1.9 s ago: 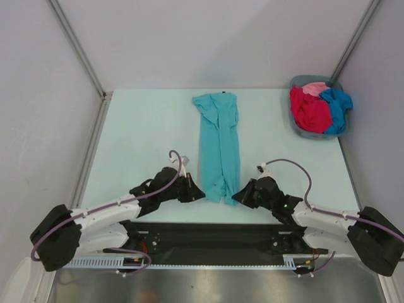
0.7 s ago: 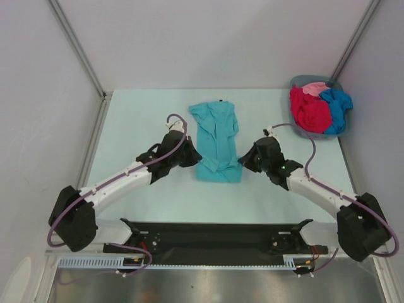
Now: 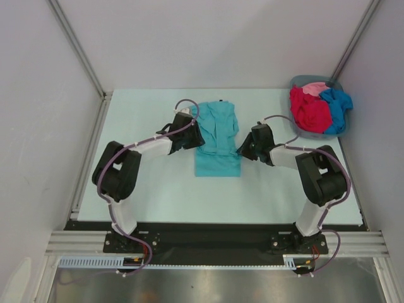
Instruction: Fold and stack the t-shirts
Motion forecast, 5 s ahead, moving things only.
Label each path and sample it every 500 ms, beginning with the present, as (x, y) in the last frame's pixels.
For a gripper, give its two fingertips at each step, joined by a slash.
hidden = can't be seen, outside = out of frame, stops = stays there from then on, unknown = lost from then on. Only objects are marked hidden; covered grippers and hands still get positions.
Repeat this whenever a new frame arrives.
turquoise t-shirt: (217, 138) (219, 137) (219, 137) (219, 137) (219, 137) (219, 137) (218, 140) (215, 145) (211, 146) (210, 143) (210, 139)
robot's left gripper: (197, 144)/(204, 142) (197, 137)/(211, 134) (191, 137)/(207, 134) (189, 175)/(205, 172) (202, 172)/(213, 167) (207, 171)/(215, 167) (210, 172)/(210, 172) (196, 186)/(196, 186) (194, 180)/(194, 180) (195, 142)/(195, 142) (190, 123)/(190, 123)
robot's right gripper: (238, 151)/(241, 153) (234, 122)/(239, 125) (241, 139)/(247, 142) (252, 164)/(257, 167) (250, 166)/(254, 169) (240, 161)/(243, 163) (240, 163)/(240, 163) (230, 185)/(230, 185) (232, 176)/(232, 176) (234, 135)/(234, 135) (227, 122)/(227, 122)

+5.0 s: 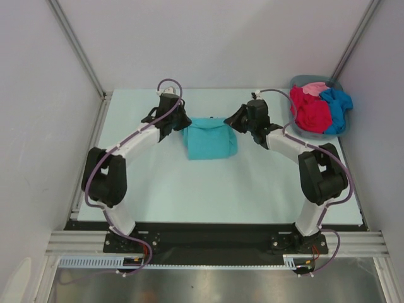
robot's left gripper: (190, 121)/(190, 121) (190, 115)/(190, 115) (179, 120)/(196, 114) (172, 129)/(190, 122) (175, 148)/(191, 142) (182, 141)/(197, 135) (190, 137)/(203, 132) (178, 140)/(193, 136) (179, 144)/(193, 139) (192, 139)/(201, 135) (195, 137)/(195, 137)
robot's right gripper: (226, 121)/(226, 121) (223, 109)/(223, 109) (219, 110)/(227, 115) (237, 106)/(245, 111) (239, 140)/(246, 145) (234, 140)/(241, 144) (234, 138)/(240, 143) (236, 137)/(242, 142) (238, 136)/(244, 141) (240, 134)/(245, 139) (242, 132)/(247, 137)

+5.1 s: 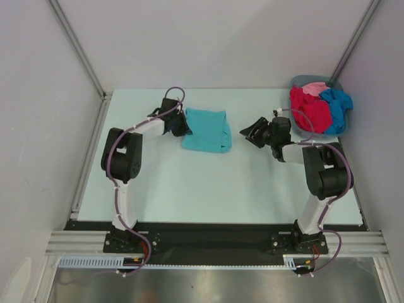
turquoise t-shirt: (207, 131) (193, 129) (180, 128) (186, 128) (186, 129) (187, 129) (187, 129) (185, 131) (184, 134) (170, 124) (159, 120)
robot's left gripper: (190, 133)/(190, 133) (175, 134)/(175, 134) (166, 131)/(166, 131) (172, 132)/(172, 132) (171, 133)/(171, 133) (172, 133)/(172, 133) (172, 133)/(172, 133) (172, 135)/(172, 135) (170, 139)/(170, 139) (154, 123)/(154, 123) (144, 119)/(144, 119)
robot's right gripper: (241, 132)/(246, 137) (206, 123)/(212, 127) (208, 128)/(214, 132) (207, 131)/(216, 137) (197, 128)/(206, 134) (210, 124)/(220, 130) (209, 128)/(218, 134) (188, 127)/(195, 131) (195, 136)/(195, 136) (179, 128)/(179, 128) (170, 118)/(170, 118)

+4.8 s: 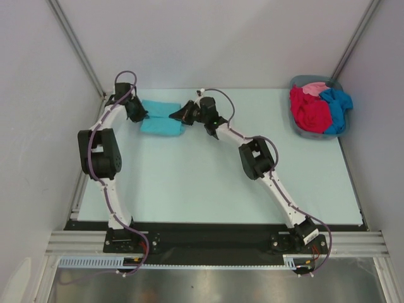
turquoise t-shirt: (162, 118) (155, 124) (145, 126) (143, 126) (143, 126) (143, 126) (142, 126) (140, 124) (138, 122) (136, 121) (133, 120)
robot's left gripper: (147, 117)/(147, 117) (138, 128)/(138, 128) (114, 136)/(128, 125) (114, 129)/(130, 118) (146, 111)/(163, 102) (165, 122)/(183, 116) (171, 134)/(188, 128) (165, 135)/(181, 129) (159, 130)/(174, 123) (153, 119)/(168, 112) (146, 126)/(161, 119)
robot's right gripper: (172, 117)/(172, 117) (164, 128)/(164, 128) (162, 124)/(166, 129) (167, 124)/(172, 128) (191, 104)/(199, 107) (218, 129)/(228, 132) (221, 132)/(231, 136) (224, 135)/(234, 138) (227, 126)/(236, 129) (231, 125)/(241, 128) (231, 124)/(240, 127)

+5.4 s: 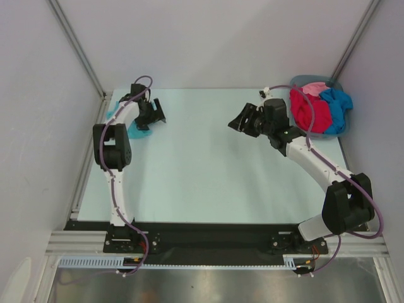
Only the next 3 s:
robot's left gripper: (150, 129)/(165, 122) (153, 116)/(169, 110) (139, 123)/(155, 116) (135, 128)/(151, 120) (141, 132)/(156, 125) (144, 135)/(161, 129) (138, 118)/(157, 110)
robot's right gripper: (229, 125)/(238, 128) (224, 126)/(233, 128) (226, 130)/(235, 133) (232, 131)/(240, 134) (236, 129)/(244, 132) (234, 129)/(241, 132) (237, 128)/(247, 132)

